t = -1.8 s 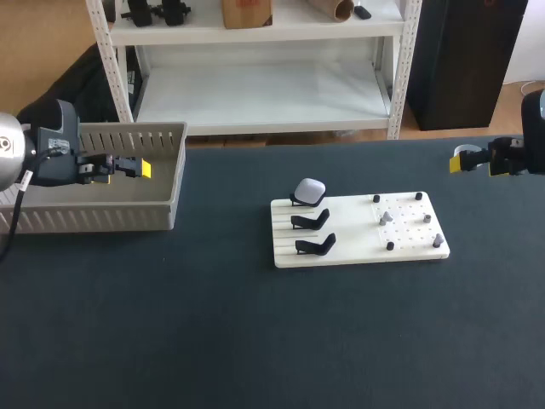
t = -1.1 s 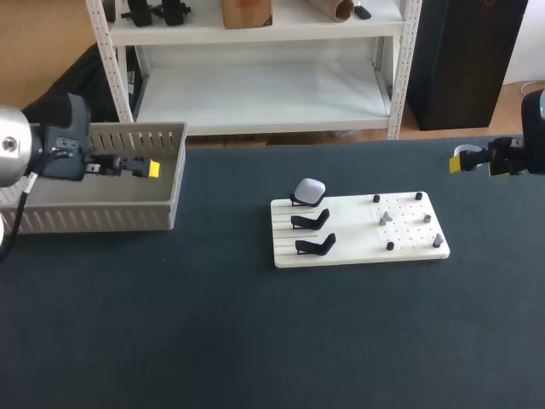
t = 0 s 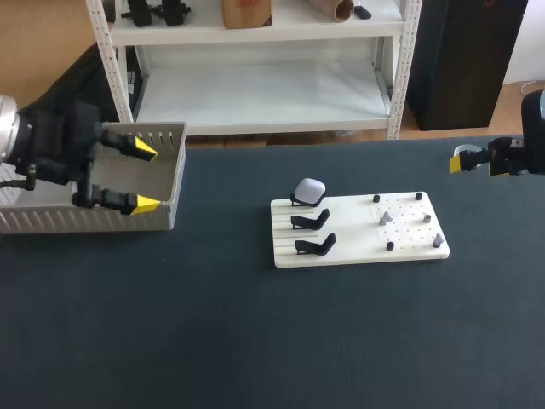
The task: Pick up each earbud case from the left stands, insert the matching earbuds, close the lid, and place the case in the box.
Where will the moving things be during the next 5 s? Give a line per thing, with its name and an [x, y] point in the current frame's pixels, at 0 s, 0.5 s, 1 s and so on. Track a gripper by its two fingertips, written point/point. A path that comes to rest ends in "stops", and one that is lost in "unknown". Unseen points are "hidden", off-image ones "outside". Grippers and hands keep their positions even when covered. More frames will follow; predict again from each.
lavender earbud case: [310, 191] [310, 191] [310, 191] [310, 191] [310, 191] [310, 191] [310, 186] [310, 179] [311, 171] [326, 165] [344, 159]
robot's left gripper: [155, 157]/[156, 202] [210, 145]/[217, 183] [250, 155]/[262, 190] [263, 163]/[274, 197] [284, 169]/[294, 197] [300, 178]/[307, 201] [307, 186]/[311, 203] [310, 192]/[312, 200] [310, 180]/[312, 187] [320, 164]/[322, 172] [342, 163]/[344, 172]
robot's right gripper: [454, 167]/[491, 171] [454, 167]/[491, 171] [454, 167]/[491, 171] [454, 167]/[491, 171] [454, 168]/[491, 171] [454, 168]/[491, 171] [454, 168]/[491, 171] [454, 168]/[491, 171] [454, 168]/[491, 171] [420, 174]/[457, 177] [379, 187]/[417, 187]

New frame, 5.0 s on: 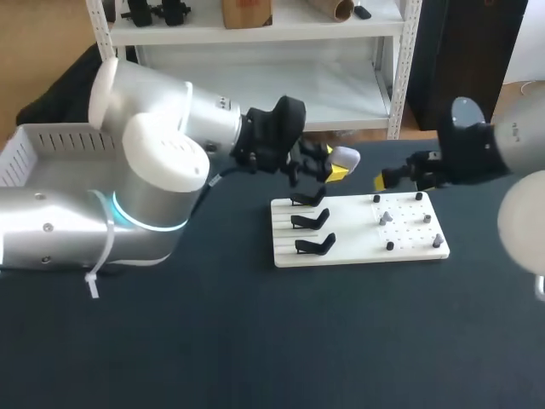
lavender earbud case: [344, 159] [348, 165] [336, 156] [323, 147] [313, 138] [323, 131] [332, 127] [334, 132] stops
robot's left gripper: [342, 163]/[344, 172] [348, 169]/[350, 178] [351, 171]/[351, 180] [337, 171]/[338, 179] [316, 143]/[318, 151] [322, 138]/[324, 145] [338, 129]/[339, 138] [337, 140]/[339, 148] stops
robot's right gripper: [379, 187]/[417, 187] [361, 182]/[398, 183] [360, 173]/[397, 175] [372, 161]/[409, 157] [416, 200]/[455, 187] [427, 209]/[470, 194] [438, 232]/[482, 215] [446, 243]/[474, 228] [442, 254]/[459, 244] [432, 248]/[453, 237] [430, 249]/[450, 239]

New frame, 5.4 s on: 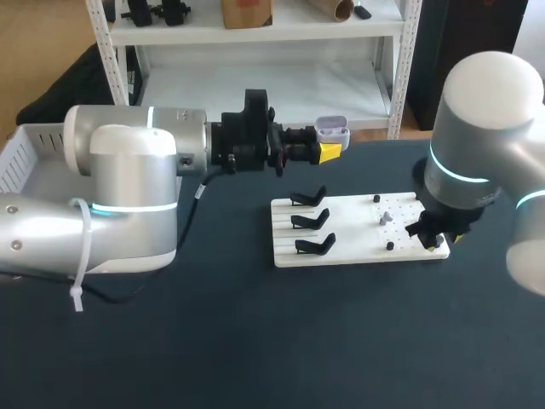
lavender earbud: [439, 239] [440, 239] [445, 229] hidden hidden [380, 130] [367, 120] [349, 108] [345, 112] [341, 115] [333, 118]
robot's right gripper: [433, 246]/[452, 238] [437, 245]/[447, 241] [440, 233]/[449, 230] [417, 204]/[426, 199] [404, 177]/[412, 172] [385, 146]/[396, 143] [366, 118]/[377, 120] [343, 106]/[354, 107] [338, 104]/[348, 105] [343, 116]/[352, 119] [333, 116]/[342, 119]

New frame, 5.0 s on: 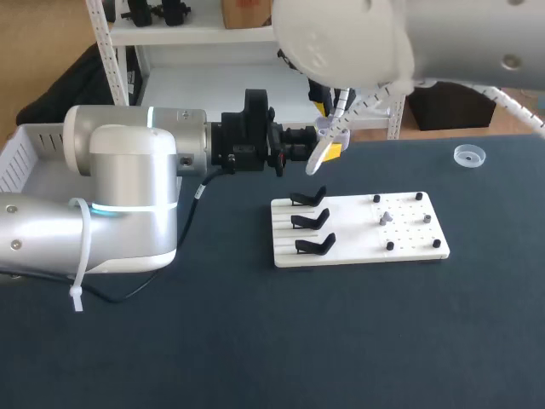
lavender earbud: [333, 117] [336, 125] [336, 127] [337, 128] stops
robot's right gripper: [333, 115]/[342, 118] [337, 124]/[347, 127] [336, 126]/[345, 129] [337, 126]/[345, 129] [337, 130]/[347, 133] [325, 121]/[351, 127] [337, 140]/[400, 144] [352, 141]/[413, 152] [365, 170]/[419, 193] [376, 204]/[423, 227] [382, 210]/[407, 219]

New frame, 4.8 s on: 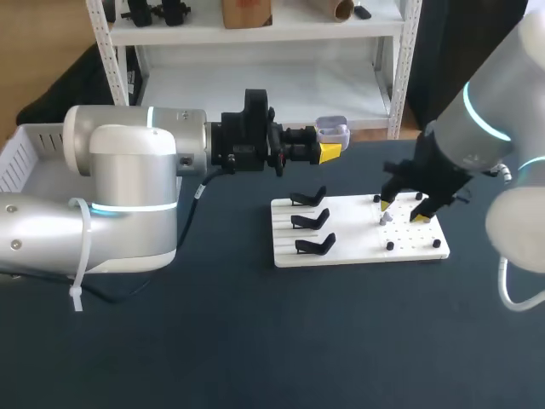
lavender earbud: [387, 217] [387, 217] [387, 217] [387, 217] [389, 213] [394, 201] [399, 189] [392, 168] [366, 131] [342, 114] [330, 124]
robot's right gripper: [386, 208]/[412, 218] [373, 214]/[400, 226] [380, 220]/[399, 228] [381, 221]/[395, 227] [381, 221]/[392, 225] [383, 222]/[390, 225] [391, 211]/[400, 215] [401, 151]/[410, 154] [369, 102]/[379, 104] [335, 110]/[346, 110] [326, 125]/[336, 125]

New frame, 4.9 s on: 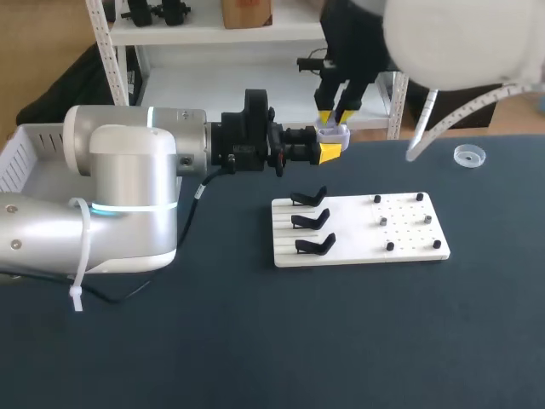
robot's right gripper: [327, 122]/[337, 122] [323, 128]/[333, 127] [325, 129]/[334, 128] [323, 129]/[333, 129] [323, 132]/[332, 132] [322, 131]/[332, 131] [318, 130]/[333, 128] [318, 128]/[334, 126] [317, 116]/[334, 115] [333, 92]/[349, 93] [335, 115]/[349, 115]

